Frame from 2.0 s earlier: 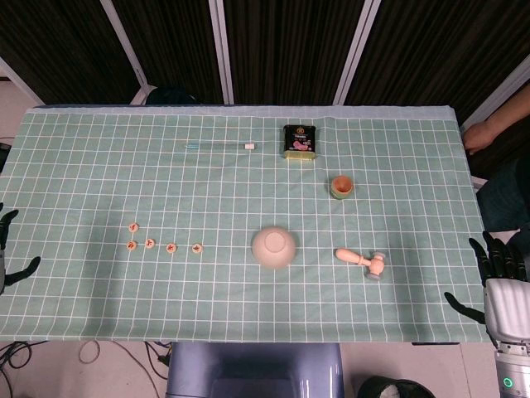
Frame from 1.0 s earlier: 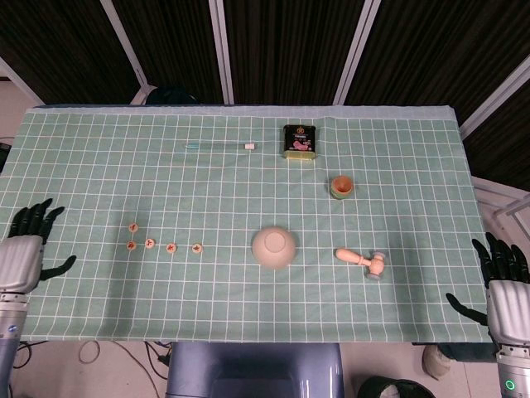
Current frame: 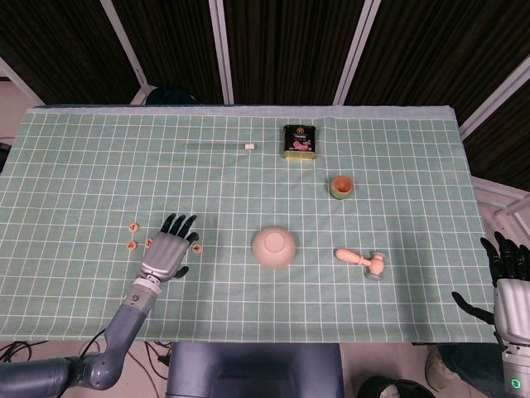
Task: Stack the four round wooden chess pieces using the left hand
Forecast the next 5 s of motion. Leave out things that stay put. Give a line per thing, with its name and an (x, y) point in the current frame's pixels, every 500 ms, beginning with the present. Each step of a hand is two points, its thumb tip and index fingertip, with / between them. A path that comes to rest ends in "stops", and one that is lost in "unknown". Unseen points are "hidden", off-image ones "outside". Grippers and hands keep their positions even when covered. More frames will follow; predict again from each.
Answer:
round wooden chess piece: (197, 248) (197, 248) (197, 248) (197, 248) (191, 248) (175, 247) stops
left robot hand: (188, 268)/(197, 237) (195, 258)/(201, 235) (197, 256)/(203, 239) (197, 255)/(202, 239) (191, 254)/(196, 239) (175, 253)/(180, 238) (172, 254)/(177, 239) (173, 254)/(178, 239) (171, 252)/(176, 237) stops

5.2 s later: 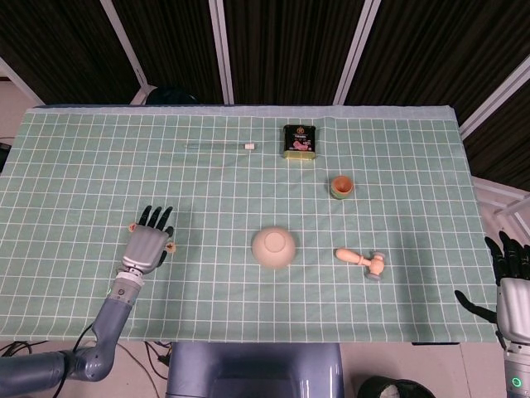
round wooden chess piece: hidden (150, 243) (150, 243) (150, 243) (149, 243) (155, 242) (165, 244) (170, 246) stops
left robot hand: (166, 252)/(171, 233) (152, 249)/(157, 230) (151, 249)/(154, 233) (150, 249)/(153, 235) (149, 249)/(153, 235) (154, 248)/(158, 233) (165, 250)/(169, 235) (169, 252)/(173, 237) (168, 252)/(174, 237) (168, 251)/(174, 236) (155, 251)/(159, 233)

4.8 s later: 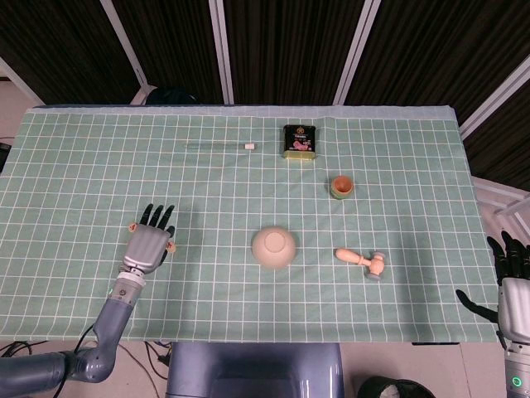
round wooden chess piece: hidden (132, 245) (132, 245) (132, 245) (143, 242) (159, 242) (167, 244) stops
left robot hand: (166, 250)/(172, 234) (137, 252)/(139, 232) (131, 251)/(134, 235) (132, 251)/(135, 236) (143, 249)/(146, 234) (158, 248)/(163, 233) (165, 251)/(171, 236) (166, 252)/(173, 235) (158, 247)/(164, 229) (135, 237)/(138, 220) (128, 233)/(130, 217)

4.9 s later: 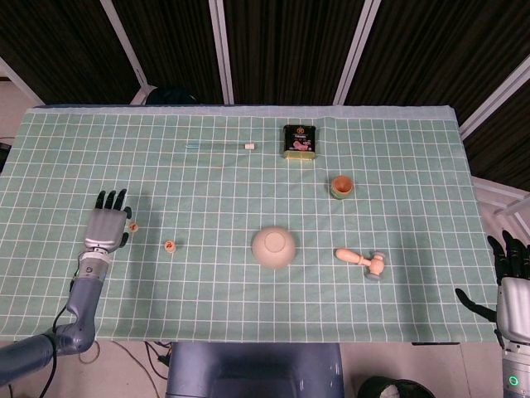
round wooden chess piece: (133, 227) (133, 227) (133, 227) (134, 228) (142, 230) (162, 235) (167, 242) stops
left robot hand: (127, 233)/(129, 216) (132, 233)/(134, 218) (134, 233)/(137, 219) (135, 234)/(137, 220) (142, 236)/(144, 222) (162, 241)/(166, 227) (166, 248)/(171, 233) (166, 249)/(172, 234) (167, 250)/(174, 234) (166, 250)/(174, 229) (131, 251)/(133, 216)

